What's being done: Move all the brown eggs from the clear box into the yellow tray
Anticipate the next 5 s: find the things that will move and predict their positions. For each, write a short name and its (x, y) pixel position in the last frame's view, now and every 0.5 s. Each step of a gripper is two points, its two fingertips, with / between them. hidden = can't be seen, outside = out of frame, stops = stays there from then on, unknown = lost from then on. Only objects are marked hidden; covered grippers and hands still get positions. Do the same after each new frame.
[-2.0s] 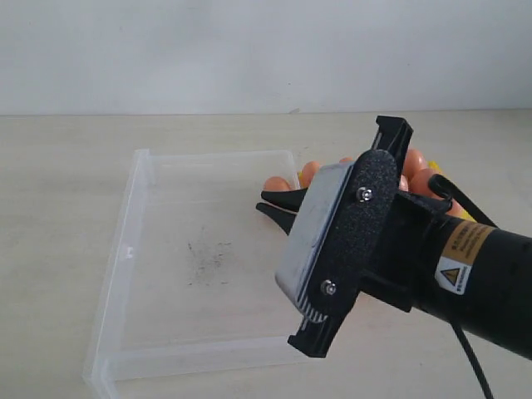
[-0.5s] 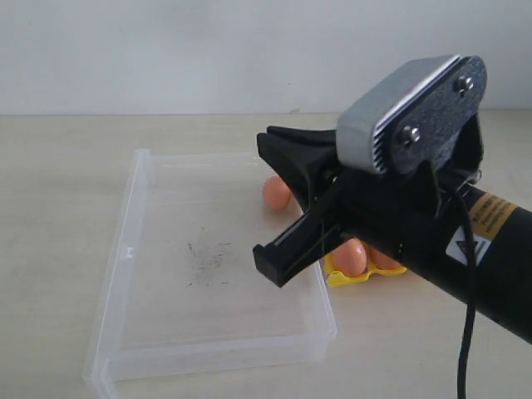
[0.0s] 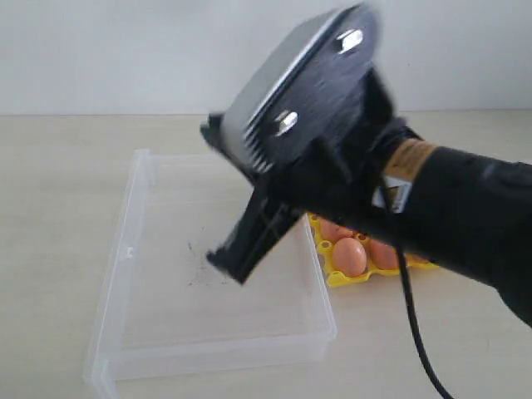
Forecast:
brown egg: hidden hidden (277, 193) (277, 193) (287, 194) (285, 190) (278, 187) (274, 188) (259, 189) (243, 185) hidden
clear plastic box: (215, 261) (215, 261) (215, 261) (215, 261) (225, 259) (232, 257) (234, 256) (233, 255) (233, 253) stops
yellow egg tray: (395, 222) (395, 222) (395, 222) (395, 222) (403, 222) (411, 223) stops
robot's right gripper: (209, 127)/(210, 125) (252, 225)/(252, 224) (255, 187)/(291, 178) (203, 166)/(239, 167) (266, 183)/(301, 176) (272, 205)/(301, 199) (255, 201)/(302, 190) (236, 172)/(284, 178) (237, 179)/(264, 179) (237, 184)/(264, 181) (206, 156)/(230, 141)

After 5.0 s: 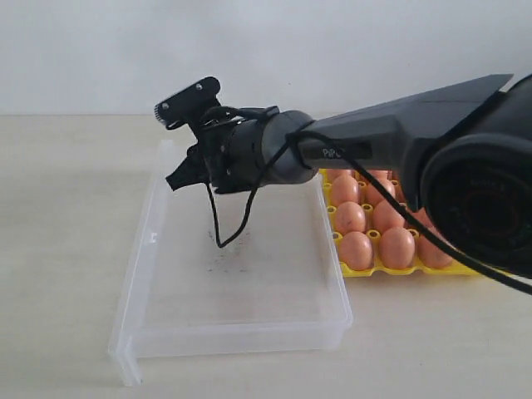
brown egg: hidden (279, 146) (356, 110) hidden hidden hidden (498, 108) (510, 107) hidden hidden hidden
robot's right gripper: (206, 156)/(230, 141) (254, 168)/(256, 138) (371, 105)/(410, 99) (361, 181)/(391, 175) (474, 128)/(516, 130) (469, 122)/(466, 80) (471, 104)/(507, 56) (484, 121)/(512, 73) (472, 90)/(518, 42) outside outside

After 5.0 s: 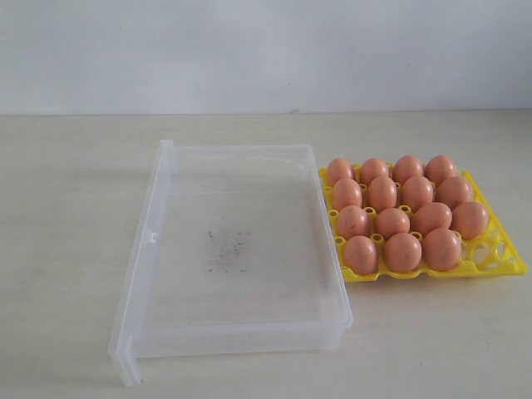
brown egg: hidden hidden hidden hidden hidden (517, 206) hidden hidden hidden (480, 238) (480, 238)
robot's right gripper: outside outside outside (434, 185)/(472, 148) (466, 149)/(504, 154) (482, 203)/(521, 209) (467, 223)/(505, 228) (468, 222)/(505, 227) (459, 224)/(516, 234) (471, 163)/(530, 175) (456, 138)/(458, 138)

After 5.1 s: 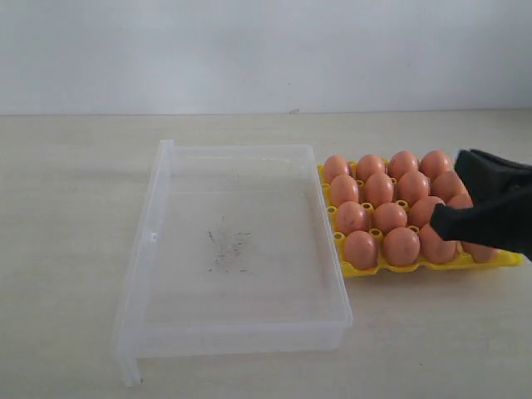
robot's right gripper: (468, 159)/(469, 159) (481, 223)/(482, 223) (488, 223)/(490, 223) (471, 250)/(472, 250) outside (527, 265)/(528, 265) outside outside outside stops

